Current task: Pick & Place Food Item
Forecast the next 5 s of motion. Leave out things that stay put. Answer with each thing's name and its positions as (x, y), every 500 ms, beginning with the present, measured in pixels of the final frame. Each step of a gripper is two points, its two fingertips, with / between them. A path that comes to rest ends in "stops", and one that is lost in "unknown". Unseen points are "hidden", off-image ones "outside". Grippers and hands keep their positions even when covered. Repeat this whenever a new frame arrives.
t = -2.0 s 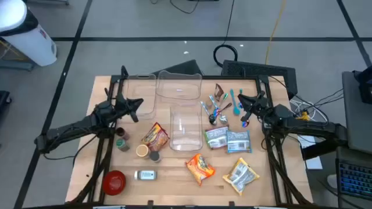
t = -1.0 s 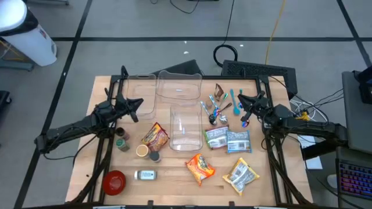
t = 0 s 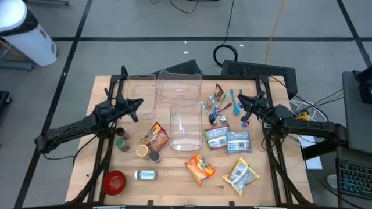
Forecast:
robot's left gripper: (144, 99)/(144, 100) (144, 99)/(144, 100) (144, 99)/(144, 100) (143, 99)/(144, 99) (139, 93)/(139, 94) (146, 90)/(146, 91) (165, 83)/(165, 84) (167, 79)/(166, 85) (166, 76)/(164, 85) stops
robot's right gripper: (237, 97)/(238, 96) (236, 98)/(237, 97) (224, 99)/(224, 97) (206, 89)/(206, 89) (206, 87)/(206, 86) (203, 89)/(203, 88) (208, 76)/(208, 75) (208, 76)/(208, 75) (209, 77)/(208, 74) (194, 93)/(197, 81) (185, 110)/(187, 99)

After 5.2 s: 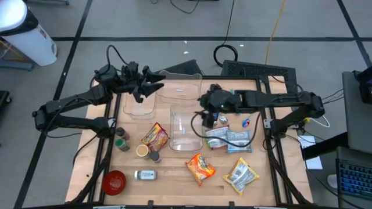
robot's right gripper: (196, 111)/(200, 100) (234, 105)/(242, 98) (236, 103)/(244, 99) (232, 106)/(241, 104) (232, 105)/(240, 103) (232, 106)/(240, 105) (233, 107)/(239, 106) (232, 111)/(237, 109) (233, 111)/(233, 111) (233, 109)/(234, 109) (235, 104)/(236, 104)

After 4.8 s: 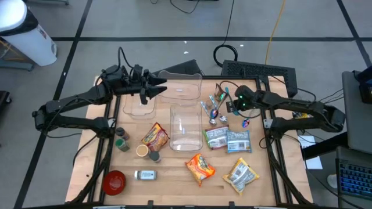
teal plastic spoon: (231, 102) (231, 98) (212, 97) (192, 96) hidden (183, 131) stops
dark metal spoon: (220, 106) (221, 113) stops
robot's left gripper: (167, 80)/(167, 88) (167, 80)/(167, 88) (169, 81)/(169, 88) (186, 93)/(186, 103) (187, 92)/(187, 103) (186, 92)/(186, 100) (185, 93)/(185, 101) (176, 87)/(177, 95) (158, 75)/(160, 83) (154, 75)/(155, 83) (161, 78)/(163, 86)
robot's right gripper: (232, 105)/(233, 105) (230, 102)/(230, 102) (213, 97)/(213, 97) (191, 100)/(191, 99) (186, 99)/(187, 98) (187, 98)/(187, 98) (186, 99)/(187, 97) (186, 102)/(189, 94) (187, 102)/(191, 94) (220, 95)/(225, 88) (239, 99)/(246, 96)

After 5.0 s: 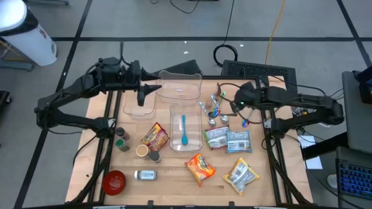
small iridescent spoon: hidden (241, 99) (241, 100) (241, 100) (241, 101) (241, 103) (240, 103) (238, 96) (231, 89) (215, 91) (204, 102)
robot's left gripper: (161, 78)/(163, 86) (167, 82)/(168, 90) (167, 82)/(168, 90) (167, 82)/(168, 90) (167, 82)/(168, 90) (167, 83)/(168, 90) (167, 83)/(168, 91) (167, 83)/(168, 91) (167, 82)/(169, 90) (182, 90)/(182, 97) (198, 99)/(198, 104)
robot's right gripper: (239, 99)/(246, 96) (238, 100)/(245, 99) (239, 101)/(245, 100) (240, 104)/(245, 104) (240, 105)/(243, 105) (241, 106)/(241, 106) (239, 105)/(239, 105) (239, 97)/(239, 97) (230, 83)/(231, 83) (213, 89)/(213, 89) (202, 103)/(202, 103)

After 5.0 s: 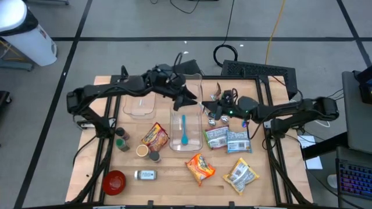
small iridescent spoon: (204, 102) (201, 105) (201, 105) (200, 104) (198, 105) (190, 110) (180, 119) (182, 126) (184, 129) (185, 128) (188, 128)
robot's left gripper: (198, 99)/(198, 104) (202, 93)/(203, 98) (203, 91)/(204, 96) (204, 95)/(204, 96) (204, 98)/(204, 98) (188, 95)/(188, 95) (182, 109)/(183, 109) (184, 117)/(184, 117) (184, 122)/(184, 122) (189, 121)/(189, 121) (190, 123)/(190, 123)
robot's right gripper: (202, 103)/(202, 103) (199, 104)/(199, 104) (198, 106)/(198, 106) (198, 107)/(198, 107) (198, 109)/(198, 108) (205, 102)/(204, 98) (214, 104)/(213, 100) (207, 117)/(207, 113) (208, 120)/(208, 115) stops

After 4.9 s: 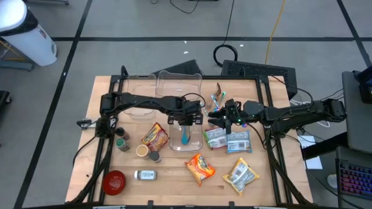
robot's left gripper: (190, 124)/(191, 124) (188, 125)/(188, 125) (188, 124)/(189, 124) (189, 124)/(192, 124) (193, 125)/(197, 125) (193, 107)/(197, 108) (188, 98)/(190, 100) (157, 109)/(158, 114) (155, 115)/(155, 119) (158, 121)/(157, 125) (160, 126)/(158, 129)
robot's right gripper: (208, 120)/(208, 116) (208, 121)/(208, 116) (208, 121)/(208, 116) (208, 121)/(208, 116) (208, 121)/(208, 116) (208, 120)/(208, 116) (208, 120)/(208, 116) (208, 118)/(208, 113) (208, 113)/(209, 109) (208, 113)/(209, 109) (209, 110)/(210, 107)

